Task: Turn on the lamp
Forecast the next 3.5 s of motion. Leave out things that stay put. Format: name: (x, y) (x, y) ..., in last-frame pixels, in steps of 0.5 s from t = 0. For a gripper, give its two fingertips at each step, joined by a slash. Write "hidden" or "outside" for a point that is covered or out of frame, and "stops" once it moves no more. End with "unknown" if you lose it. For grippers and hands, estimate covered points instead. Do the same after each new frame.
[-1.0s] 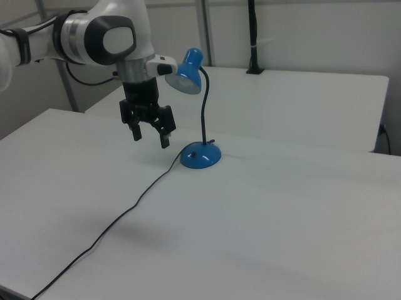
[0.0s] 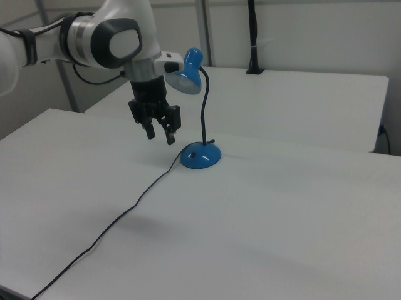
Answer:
gripper: (172, 143)/(153, 138) (179, 143)/(179, 143) (190, 150)/(190, 150) (195, 150)/(195, 150) (196, 150)/(195, 150) (196, 151)/(195, 151) (191, 140)/(191, 140) (165, 147)/(161, 146)

